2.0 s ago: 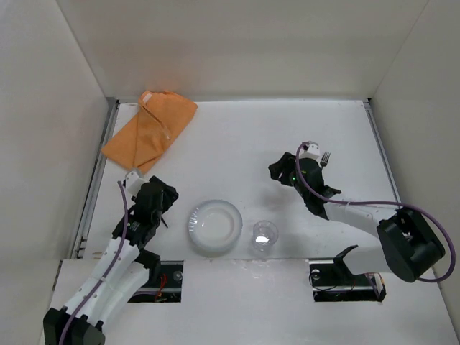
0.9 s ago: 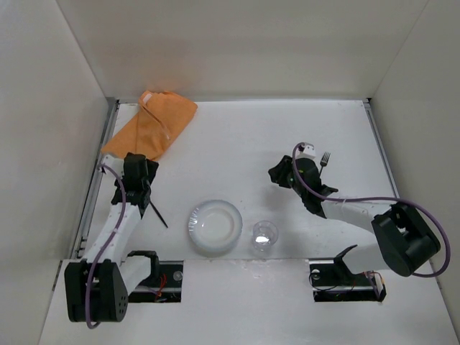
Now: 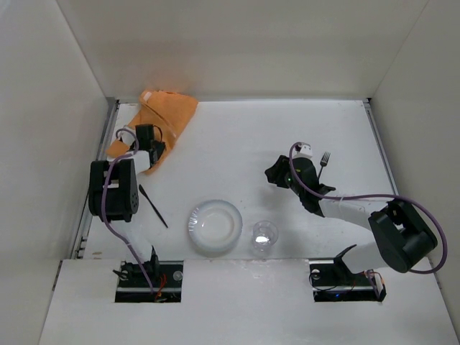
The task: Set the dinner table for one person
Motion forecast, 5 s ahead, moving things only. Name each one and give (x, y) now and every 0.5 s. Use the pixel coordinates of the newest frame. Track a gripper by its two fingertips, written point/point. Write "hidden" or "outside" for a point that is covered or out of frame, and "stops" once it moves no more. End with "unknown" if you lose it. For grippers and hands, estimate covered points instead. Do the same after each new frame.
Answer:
orange cloth placemat: (153, 131) (176, 128) (178, 130) (179, 132) (189, 140) (198, 152) (201, 155) (201, 155) (201, 155) (214, 153) (229, 150)
robot's left gripper: (160, 151)/(162, 147) (225, 162)/(227, 160) (201, 150)/(212, 141) (184, 161)/(188, 156) (205, 168)/(207, 166) (212, 176)/(219, 173) (172, 189)/(183, 181) (176, 190)/(184, 183) (179, 188)/(182, 186) (180, 186)/(182, 185) (174, 182)/(176, 180)
robot's right gripper: (266, 171)/(275, 173) (265, 171)/(275, 173) (265, 170)/(275, 173) (265, 170)/(276, 173) (262, 172)/(274, 174) (235, 164)/(248, 166) (220, 151)/(232, 155) (225, 151)/(238, 156) (227, 148)/(227, 148) (287, 158)/(287, 158) (284, 175)/(284, 175)

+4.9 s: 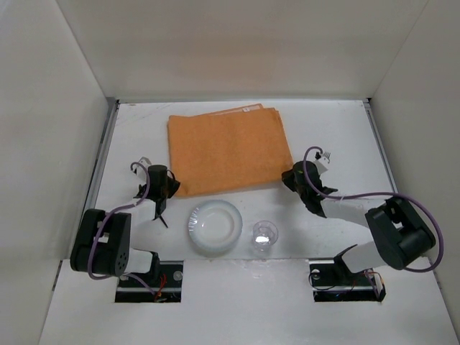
white plate: (215, 226) (215, 226) (215, 226) (215, 226) (215, 226) (214, 226) (210, 228) (210, 184) (223, 154) (228, 151) (229, 152)
robot's left gripper: (174, 183)/(176, 181) (174, 178)/(176, 176) (166, 183)/(171, 177) (169, 175)/(174, 170) (178, 179)/(185, 175) (173, 178)/(180, 173) (167, 178)/(174, 173) (155, 185)/(162, 177) stops
robot's right gripper: (284, 174)/(285, 174) (285, 184)/(286, 185) (287, 183)/(294, 187) (267, 170)/(268, 170) (232, 201)/(242, 198) (226, 215)/(232, 212) (221, 215)/(222, 214) (223, 179)/(224, 179) (240, 148)/(241, 148) (244, 153)/(250, 156) (269, 152)/(270, 152)

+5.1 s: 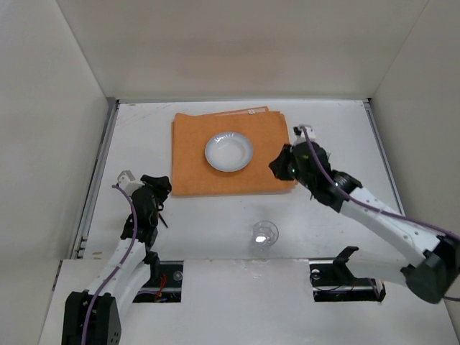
clear plastic cup: (264, 236) (264, 236) (265, 223) (271, 160) (268, 129) stops
robot's left gripper: (159, 184)/(165, 177) (161, 184)/(168, 177) (162, 185)/(169, 178) (163, 185)/(169, 178) (166, 184)/(173, 178) (168, 186)/(175, 180) (191, 182)/(197, 179) (277, 186)/(286, 190) (305, 183)/(314, 188) (314, 180)/(323, 185) (314, 177)/(320, 180)
robot's right gripper: (270, 164)/(270, 164) (275, 225)/(285, 223) (274, 229)/(274, 229) (284, 149)/(284, 149) (281, 124)/(281, 124) (280, 123)/(281, 124) (290, 115)/(298, 117) (322, 134)/(323, 135) (336, 136)/(338, 138) (334, 133)/(336, 136) (333, 131)/(335, 134)

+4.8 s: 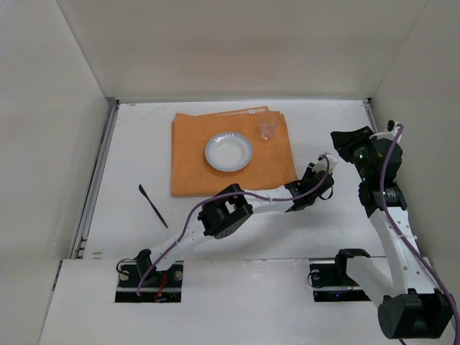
black fork: (320, 175) (320, 176) (305, 170) (208, 148) hidden hidden (194, 158) stops
robot's left gripper: (312, 177)/(319, 181) (318, 180)/(321, 181) (299, 176)/(302, 177) (206, 155)/(209, 155) (188, 163)/(191, 163) (193, 160)/(195, 160) (189, 159)/(198, 158) (158, 145)/(169, 140) (118, 164)/(128, 156) (116, 165)/(126, 158) (114, 166)/(125, 159)
robot's right gripper: (333, 132)/(335, 135) (331, 130)/(334, 133) (333, 127)/(338, 131) (303, 148)/(309, 152) (297, 159)/(304, 162) (294, 160)/(301, 163) (289, 162)/(297, 165) (220, 186)/(222, 186) (161, 218)/(167, 214) (155, 216)/(160, 212) (158, 212)/(159, 212)

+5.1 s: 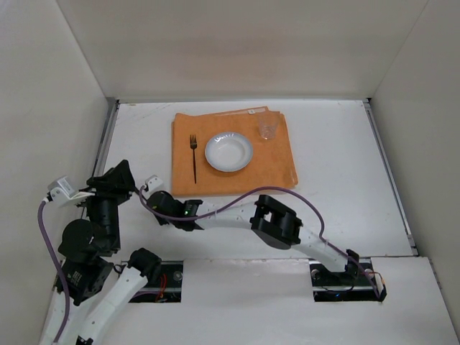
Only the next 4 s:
black knife: (151, 206) (199, 173) (253, 152) (263, 158) (258, 156) (259, 160) stops
robot's left gripper: (114, 167)/(125, 160) (116, 165)/(127, 158) (151, 166)/(163, 160) (171, 170)/(183, 166) (174, 175)/(186, 171) (174, 176)/(186, 171) (172, 178)/(186, 173) (150, 194)/(174, 179) (148, 210)/(168, 191)
robot's right gripper: (159, 212)/(159, 212) (170, 195)/(170, 195) (256, 162)/(256, 162) (265, 166)/(265, 166) (260, 163)/(260, 163) (260, 167)/(262, 168) (259, 143)/(274, 146) (318, 151)/(329, 161) (322, 154)/(330, 165)

